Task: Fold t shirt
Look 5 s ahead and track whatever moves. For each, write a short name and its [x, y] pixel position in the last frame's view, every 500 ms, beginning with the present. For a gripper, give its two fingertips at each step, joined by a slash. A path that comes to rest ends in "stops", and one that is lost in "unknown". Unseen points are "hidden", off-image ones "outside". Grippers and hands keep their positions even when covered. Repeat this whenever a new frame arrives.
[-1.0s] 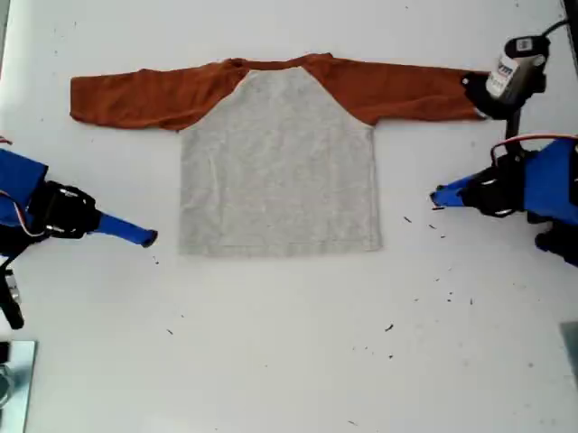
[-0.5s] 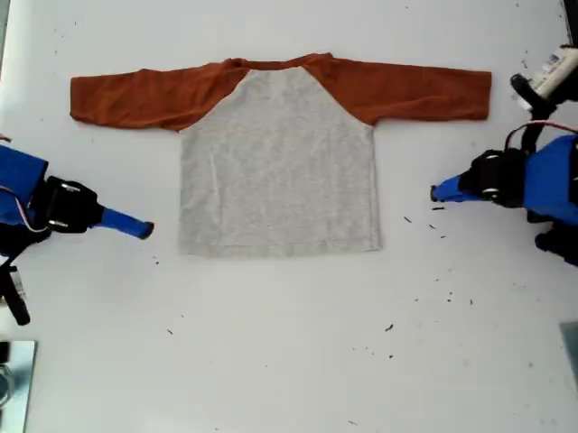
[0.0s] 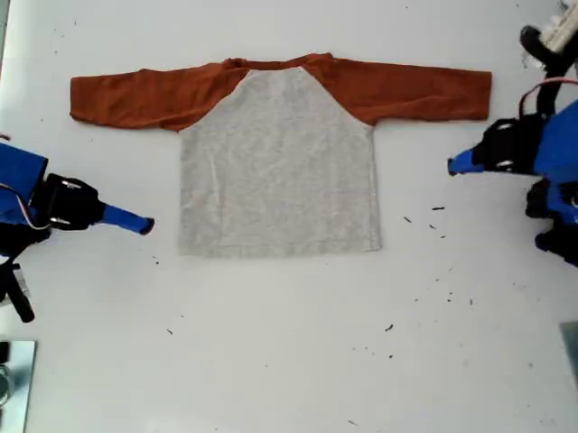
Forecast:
grey shirt with rust sleeves: [280, 144] [280, 144] [280, 144] [292, 139] [296, 136] [281, 140] [275, 146] stops
robot's left gripper: [147, 232]/[147, 232] [147, 232]/[147, 232] [147, 232]/[147, 232] [147, 232]/[147, 232] [147, 232]/[147, 232] [147, 232]/[147, 232] [148, 231]/[149, 231] [141, 230]/[141, 230] [134, 192]/[138, 190] [83, 85]/[116, 59] [98, 115]/[118, 99]
robot's right gripper: [459, 167]/[455, 166] [521, 47]/[492, 44] [510, 87]/[465, 85] [500, 75]/[495, 75] [507, 19]/[503, 19] [328, 117]/[317, 122] [412, 120]/[403, 122] [456, 186]/[453, 186] stops

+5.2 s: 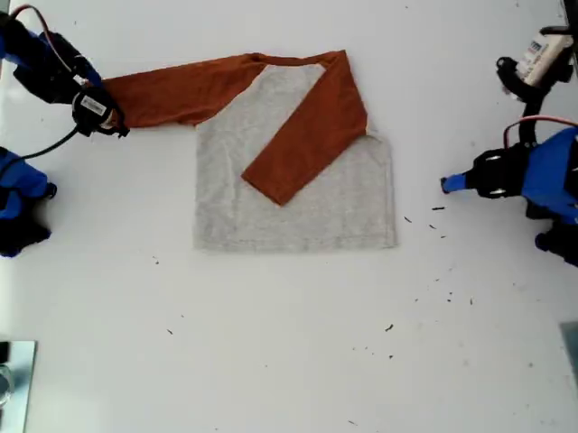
grey shirt with rust sleeves: [274, 146] [279, 149] [294, 160] [294, 161] [294, 161] [294, 161] [294, 161] [295, 161] [295, 207] [292, 197] [289, 178]
robot's left gripper: [102, 113]/[107, 110] [143, 36]/[143, 35] [285, 140]/[294, 142] [225, 151]/[229, 151] [150, 189]/[150, 189] [189, 185]/[208, 188] [196, 220]/[220, 228] [214, 231]/[216, 232] [214, 273]/[214, 273] [211, 209]/[212, 210] [158, 156]/[168, 150]
robot's right gripper: [453, 185]/[450, 185] [453, 185]/[450, 185] [453, 185]/[450, 185] [453, 185]/[450, 185] [453, 185]/[449, 186] [427, 161]/[405, 164] [398, 195]/[360, 204] [381, 214]/[375, 216] [380, 238]/[376, 240] [360, 179]/[351, 182] [442, 155]/[417, 143]

